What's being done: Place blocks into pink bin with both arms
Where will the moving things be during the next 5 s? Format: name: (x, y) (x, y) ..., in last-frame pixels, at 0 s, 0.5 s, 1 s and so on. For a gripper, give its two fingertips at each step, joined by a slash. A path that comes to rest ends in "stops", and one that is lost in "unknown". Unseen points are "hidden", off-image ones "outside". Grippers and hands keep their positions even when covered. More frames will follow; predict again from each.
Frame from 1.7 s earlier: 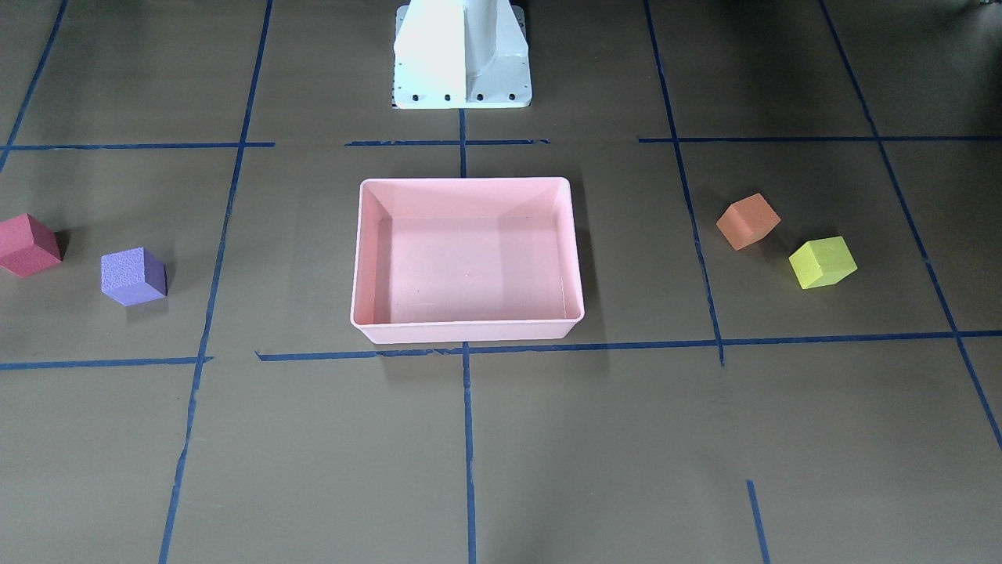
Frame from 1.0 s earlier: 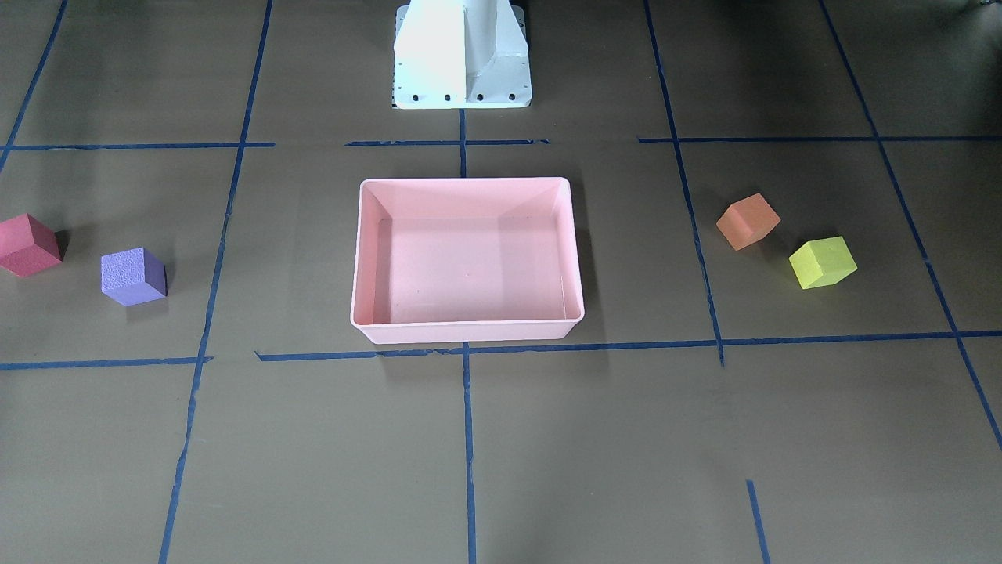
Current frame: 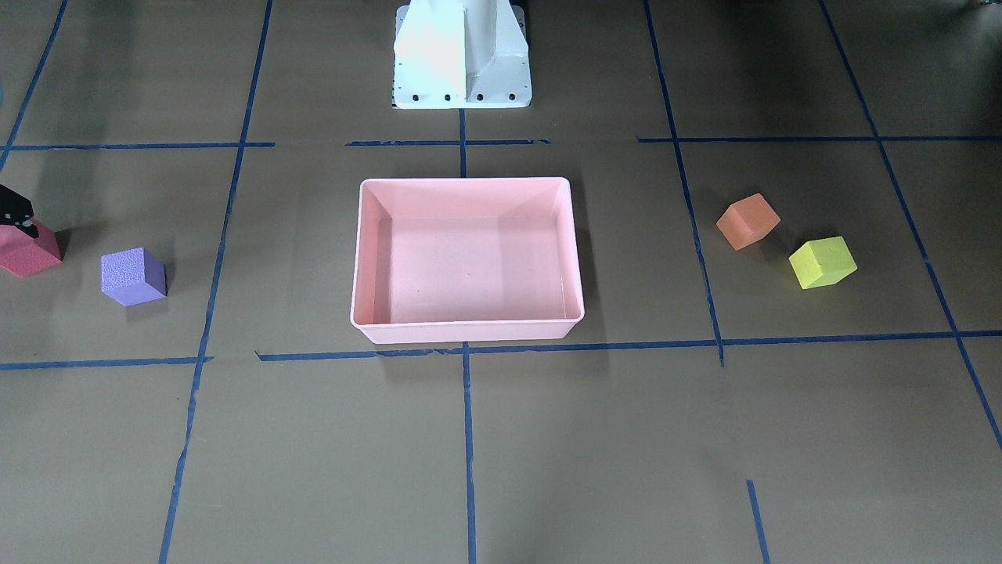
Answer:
red block: (27, 246) (24, 251) (51, 252) (151, 244) (257, 233) (381, 211) (403, 234) (409, 258) stops
robot's left gripper: outside outside outside outside outside outside outside outside (967, 235)/(910, 232) (903, 253)/(853, 256) (874, 264)/(825, 266)
robot's right gripper: (36, 236)/outside (47, 241)/outside (50, 246)/(12, 261) (123, 249)/(83, 260) (304, 229)/(263, 232) (417, 210)/(377, 209) (427, 214)/(365, 212) (326, 250)/(257, 258) (151, 275)/(74, 298) (37, 262)/outside (23, 257)/outside

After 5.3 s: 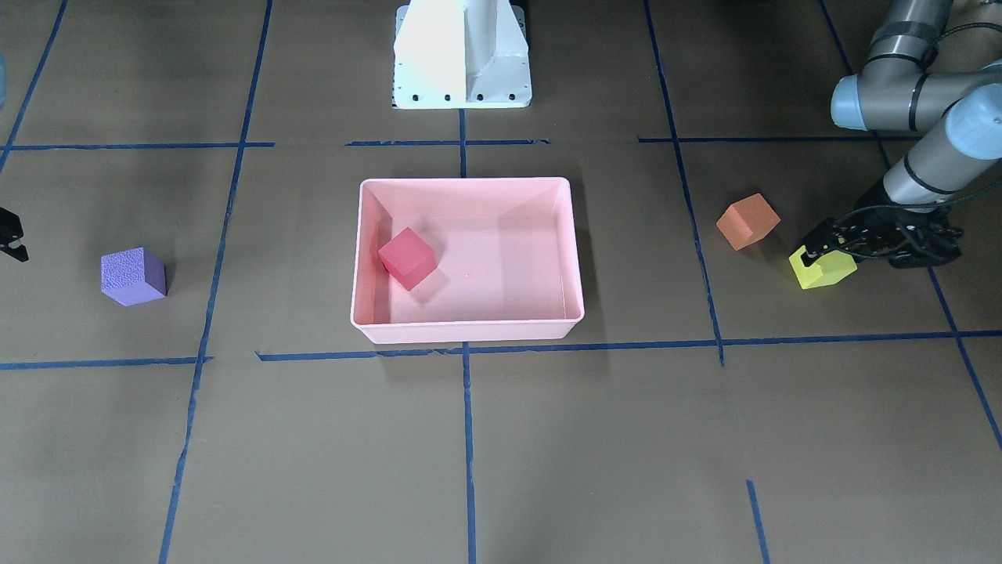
purple block: (133, 276) (133, 276) (133, 276) (133, 276) (133, 276) (133, 276) (133, 276) (133, 276) (133, 277) (134, 277) (153, 270)
yellow block: (822, 262) (816, 261) (810, 260) (778, 260) (673, 258) (568, 256) (501, 260) (471, 266) stops
robot's left gripper: (857, 266)/(809, 270) (847, 267)/(800, 273) (833, 271)/(802, 274) (803, 272)/(771, 270) (693, 279)/(657, 276) (572, 243)/(534, 243) (562, 235)/(505, 236) (562, 235)/(505, 237) (563, 236)/(506, 237) (563, 235)/(506, 237) (588, 224)/(530, 221)
robot's right gripper: (22, 257)/outside (21, 257)/outside (21, 257)/outside (22, 256)/outside (25, 255)/outside (36, 251)/outside (111, 255)/(41, 279) (151, 258)/(87, 272) (160, 266)/(100, 277) (163, 272)/(122, 280) (178, 265)/(137, 274)

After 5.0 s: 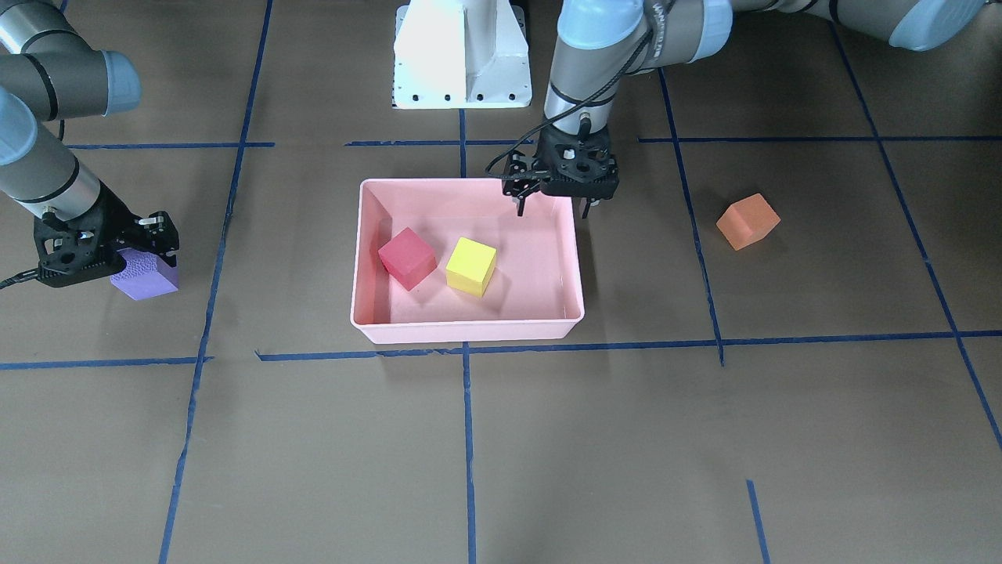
purple block: (144, 273) (232, 247) (320, 222) (371, 222) (420, 222) (441, 224) stops
robot's left gripper: (582, 225)/(524, 223) (686, 222)/(625, 208) (792, 230)/(730, 208) (825, 229)/(764, 204) (822, 225)/(763, 199) (829, 221)/(770, 199) (839, 216)/(781, 208) (798, 215)/(748, 221) (792, 217)/(744, 227) (785, 218)/(737, 228) (777, 221)/(738, 229)
robot's right gripper: (175, 265)/(134, 274) (239, 265)/(195, 270) (348, 223)/(307, 222) (437, 182)/(399, 177) (463, 178)/(407, 169) (453, 189)/(394, 180) (377, 210)/(312, 208) (286, 223)/(215, 230) (261, 224)/(190, 233) (255, 224)/(184, 233) (252, 225)/(181, 233)

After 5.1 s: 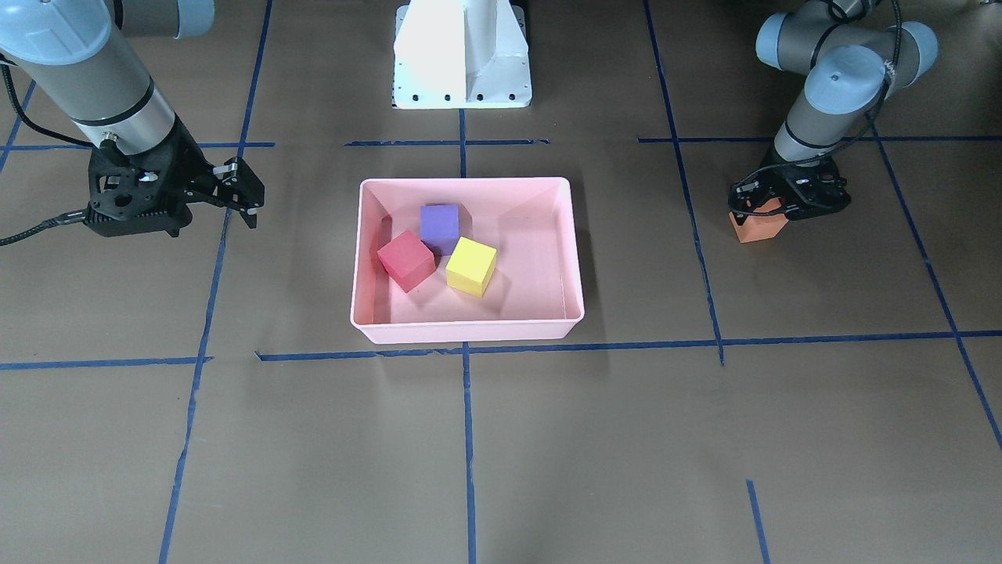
orange block: (758, 218) (723, 208) (671, 209) (576, 236) (537, 248) stops
robot's left gripper: (773, 222)/(738, 229) (738, 211)/(708, 213) (664, 211)/(632, 211) (585, 203)/(547, 205) (590, 203)/(529, 206) (702, 222)/(638, 213) (900, 238)/(832, 217) outside outside outside outside
robot's right gripper: (252, 225)/(181, 233) (250, 220)/(179, 229) (192, 223)/(118, 238) (136, 221)/(61, 239) (129, 221)/(54, 239) (55, 213)/outside outside outside outside stops

